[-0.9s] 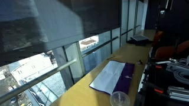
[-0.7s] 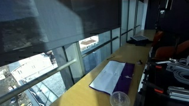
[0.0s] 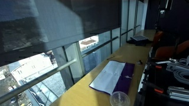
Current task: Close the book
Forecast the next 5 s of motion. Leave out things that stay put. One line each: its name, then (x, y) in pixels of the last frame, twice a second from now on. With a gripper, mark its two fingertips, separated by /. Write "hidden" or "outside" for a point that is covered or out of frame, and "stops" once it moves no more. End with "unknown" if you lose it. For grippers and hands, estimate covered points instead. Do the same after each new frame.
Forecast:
gripper: (165, 17)/(162, 18) (154, 22)/(150, 22) (137, 29)/(132, 27) (127, 37)/(121, 35) (126, 43)/(123, 42) (126, 48)/(124, 47) (123, 55)/(121, 55) (119, 57)/(118, 57) (115, 59)/(114, 59) (115, 61)/(113, 61) (113, 62)/(112, 62)

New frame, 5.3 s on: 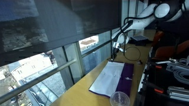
purple folder book with white pages: (114, 79) (114, 75) (118, 63) (120, 57) (121, 59) (120, 63) (120, 65) (119, 66) (119, 67) (118, 70) (117, 74)
gripper: (112, 62)/(112, 62) (112, 57)/(112, 57) (113, 46)/(113, 46) (113, 38)/(113, 38) (113, 41)/(112, 41) (111, 46)/(111, 46) (109, 48)/(109, 48) (108, 49)/(108, 49) (108, 49)/(107, 50) (109, 45)/(105, 48) (116, 39)/(110, 41)

